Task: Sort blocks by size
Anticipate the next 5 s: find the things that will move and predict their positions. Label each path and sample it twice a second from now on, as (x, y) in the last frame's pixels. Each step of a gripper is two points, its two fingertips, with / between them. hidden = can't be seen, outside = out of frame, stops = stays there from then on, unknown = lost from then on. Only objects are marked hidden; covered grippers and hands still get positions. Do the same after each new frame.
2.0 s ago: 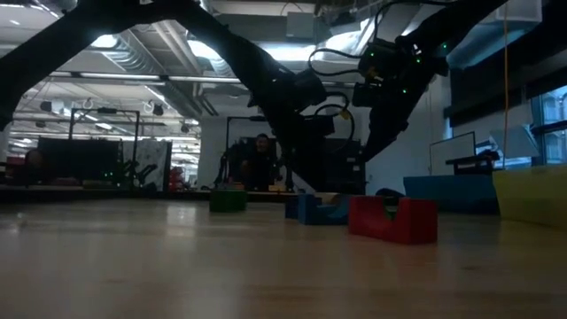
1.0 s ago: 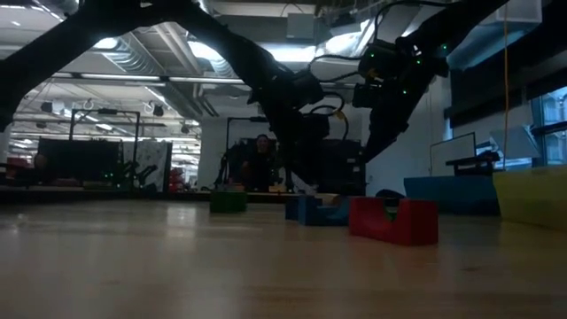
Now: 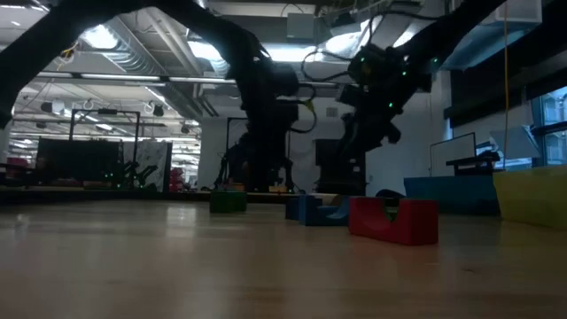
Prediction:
dark rectangular block: hidden hidden hidden hidden (372, 150) (402, 150) (439, 150) hidden hidden hidden hidden
robot's left gripper: (274, 169)/(283, 165) (248, 168)/(256, 163) (242, 173)/(249, 169) (247, 177)/(254, 173) (258, 174)/(262, 170) (261, 173)/(264, 170) (252, 178)/(255, 174) (254, 177)/(257, 172) (223, 166)/(232, 158) (218, 166)/(226, 159) (212, 185)/(224, 182)
robot's right gripper: (339, 158)/(335, 155) (319, 176)/(314, 172) (319, 200)/(312, 196) (328, 205)/(324, 204) (360, 162)/(357, 163) (391, 149)/(389, 149) (437, 154)/(435, 154) (472, 181)/(468, 178) (481, 178)/(476, 176) (469, 138)/(467, 139) (463, 98)/(458, 105)

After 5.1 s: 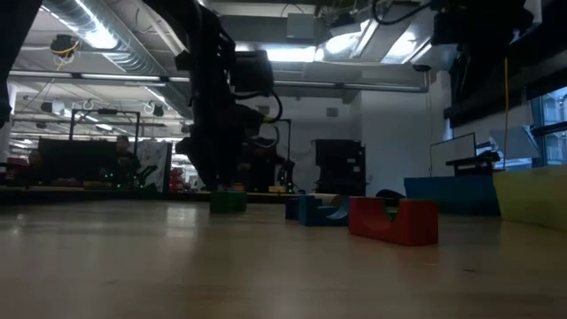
green rectangular block: (228, 201) (237, 199) (247, 196) (283, 157) (359, 61) (392, 12) (396, 3) (398, 1) (383, 70) (267, 191) (129, 219)
red arch block: (392, 221) (392, 221) (392, 221) (392, 221) (392, 221) (392, 221) (392, 221) (392, 221) (396, 222) (415, 226) (435, 230)
robot's left gripper: (212, 190)/(224, 187) (225, 193)/(238, 190) (225, 208)/(236, 207) (285, 188)/(292, 180) (391, 48)/(391, 27) (409, 3)/outside outside outside (414, 8)/outside (410, 19)/outside (311, 87)/(299, 53)
robot's right gripper: (464, 96)/(459, 103) (451, 73)/(442, 82) (459, 52)/(443, 65) (507, 41)/(480, 56) (444, 31)/(430, 30) outside outside outside outside outside (427, 16)/(426, 16)

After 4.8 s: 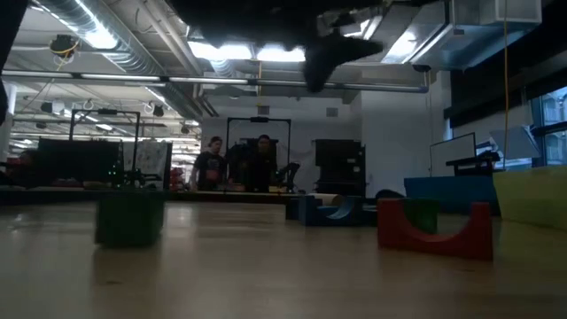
green rectangular block: (130, 219) (128, 219) (125, 218) (122, 218) (122, 218) (150, 217) (291, 163) (391, 57) (388, 63) (386, 68) (381, 81)
robot's left gripper: (389, 42)/outside (212, 142)/(183, 122) (176, 159)/(148, 144) (174, 183)/(146, 175) (164, 215)/(136, 214) (162, 213)/(160, 213) (273, 178)/(273, 176) (373, 76)/(374, 75) (371, 72)/(372, 71) (370, 73)/(371, 72) (363, 90)/(364, 90)
robot's right gripper: (412, 3)/(411, 3) (441, 20)/(439, 20) (427, 35)/(419, 39) (425, 36)/(414, 43) (425, 36)/(414, 42) (484, 33)/(468, 42) (493, 51)/(481, 62) (461, 57)/(453, 75) (425, 34)/(423, 54) (391, 40)/(390, 60) (388, 43)/(387, 64)

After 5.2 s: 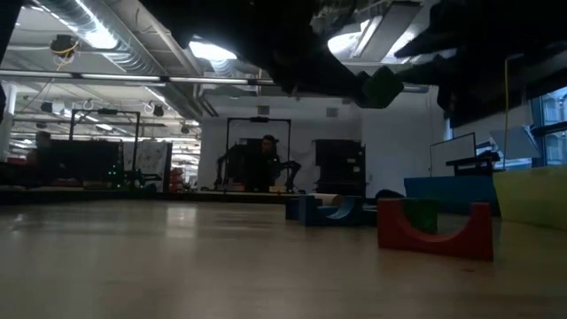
green rectangular block: (378, 88) (387, 69) (389, 67) (391, 66) (392, 74) (402, 74) (415, 51) hidden hidden hidden hidden
robot's left gripper: (361, 94)/(362, 94) (369, 78)/(369, 77) (369, 77)/(370, 76) (370, 74)/(371, 73) (369, 77)/(370, 76) (373, 63)/(377, 60) (323, 51)/(325, 44) (221, 61)/(221, 55) (167, 72)/(165, 66) (154, 66)/(151, 61) (141, 64)/(138, 58)
robot's right gripper: (393, 57)/(392, 78) (393, 70)/(393, 88) (389, 59)/(389, 79) (382, 67)/(385, 86) (378, 75)/(380, 89) (380, 82)/(380, 87) (419, 39)/(417, 46) (510, 2)/(505, 10) outside outside outside

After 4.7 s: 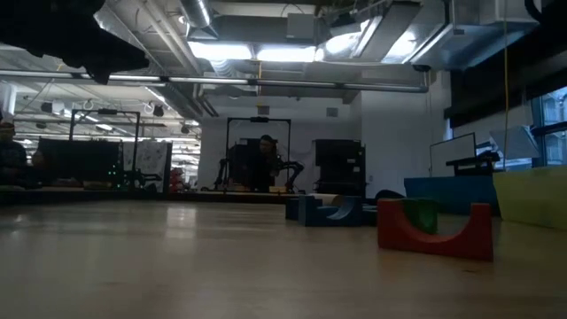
flat blue block: (380, 210) (380, 210) (380, 210) (380, 210) (380, 210) (380, 210) (381, 210) (382, 209) (390, 195) (436, 150) (502, 142)
robot's left gripper: (150, 63)/(147, 58) (141, 68)/(137, 62) stops
robot's right gripper: outside outside (507, 30)/(490, 64) (422, 122)/(411, 130) (379, 167)/(368, 164) (374, 193)/(357, 187) (380, 211)/(360, 205) (384, 219)/(364, 214) (388, 199)/(378, 198) (455, 143)/(446, 145) (515, 140)/(505, 143)

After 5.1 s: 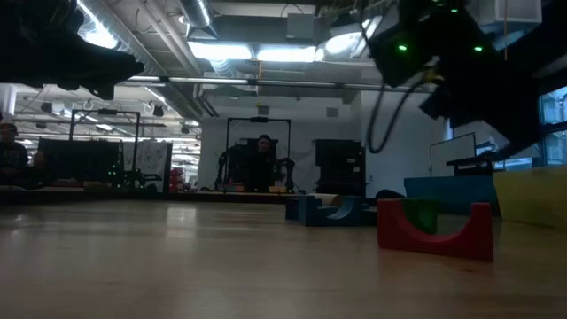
robot's right gripper: (535, 141)/(524, 143) outside (549, 147)/(520, 146) (382, 160)/(363, 151) (363, 195)/(349, 188) (357, 204)/(345, 197) (357, 200)/(345, 194) (355, 200)/(343, 194) (354, 211)/(345, 207) (355, 208)/(352, 206) (428, 152)/(424, 152)

